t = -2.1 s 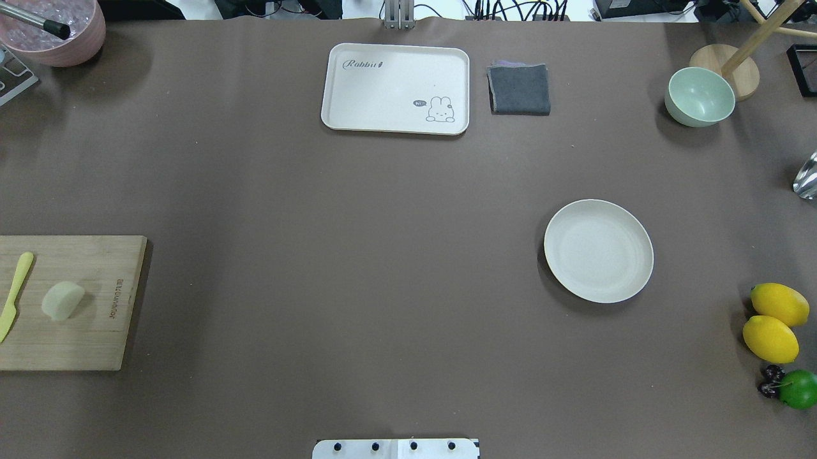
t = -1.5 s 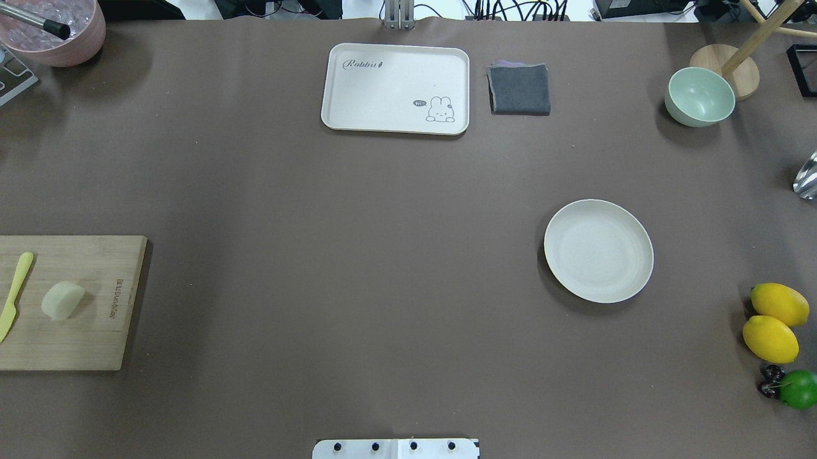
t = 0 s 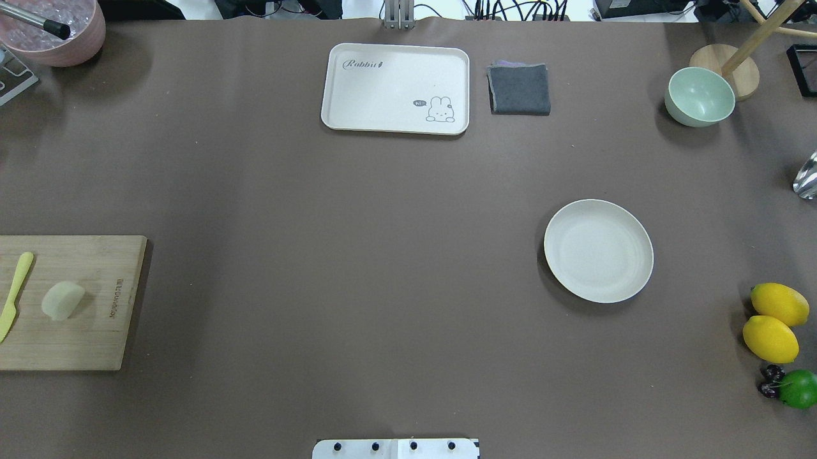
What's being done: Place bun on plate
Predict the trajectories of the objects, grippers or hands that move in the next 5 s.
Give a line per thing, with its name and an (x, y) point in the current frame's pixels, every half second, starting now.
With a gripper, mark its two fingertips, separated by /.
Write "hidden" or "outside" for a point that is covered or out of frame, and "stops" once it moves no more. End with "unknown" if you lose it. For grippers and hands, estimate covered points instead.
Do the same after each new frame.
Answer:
robot's right gripper: outside outside outside outside outside outside outside outside outside (729, 201)/(773, 197) (642, 221)/(680, 221)

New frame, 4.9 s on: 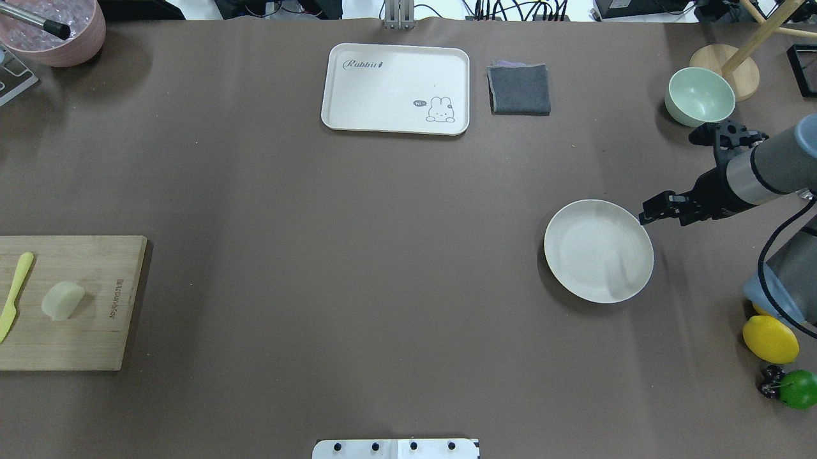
round white plate: (599, 251) (599, 251) (597, 251) (574, 246) (485, 251) (419, 282) (405, 286) (397, 283) stops
pale steamed bun: (63, 301) (63, 301) (63, 301) (63, 301) (63, 301) (63, 301) (63, 301) (64, 301) (68, 301) (75, 297) (95, 288)
robot's left gripper: outside outside outside outside outside/(1, 244) (16, 278)/(54, 280) (62, 294)/(98, 298) (91, 306)/(126, 314) (101, 306)/(131, 315) (112, 306)/(128, 312) (135, 295)/(146, 299)
robot's right gripper: (647, 219)/(686, 219) (634, 234)/(665, 234) (636, 242)/(654, 242) (620, 239)/(625, 239) (530, 248)/(532, 248) (474, 281)/(477, 281) (460, 284)/(462, 285) (452, 281)/(454, 281) (441, 276)/(461, 279) (431, 269)/(474, 276) (445, 241)/(488, 250)

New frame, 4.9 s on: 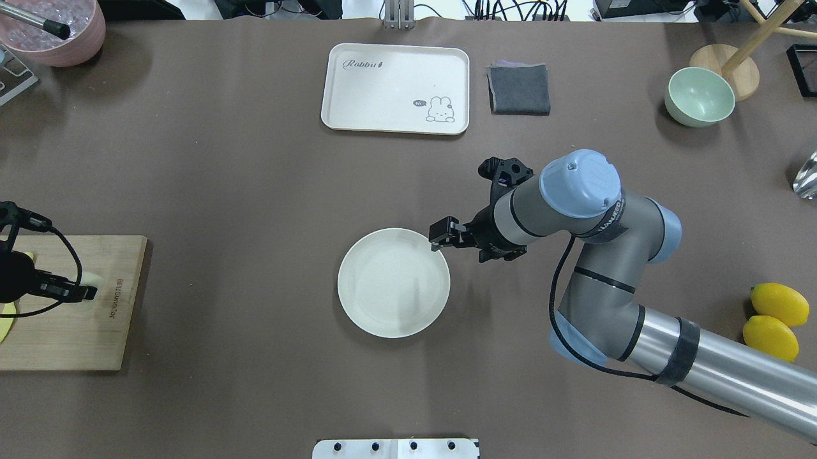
pale steamed bun: (83, 291) (193, 270) (309, 274) (379, 283) (397, 287) stops
robot's left gripper: (129, 298)/(140, 302) (216, 279)/(227, 281) (324, 281)/(337, 281) (389, 294)/(404, 292) (398, 293)/(414, 291) (394, 291)/(415, 289) (389, 288)/(417, 285) (337, 251)/(380, 248) (158, 170)/(201, 178) outside/(2, 177) outside
robot's right gripper: (441, 246)/(484, 255) (521, 194)/(564, 202) (626, 183)/(669, 186) (661, 195)/(704, 196) (665, 198)/(708, 198) (666, 199)/(708, 199) (665, 199)/(708, 199) (688, 188)/(732, 187) (796, 169)/outside outside outside

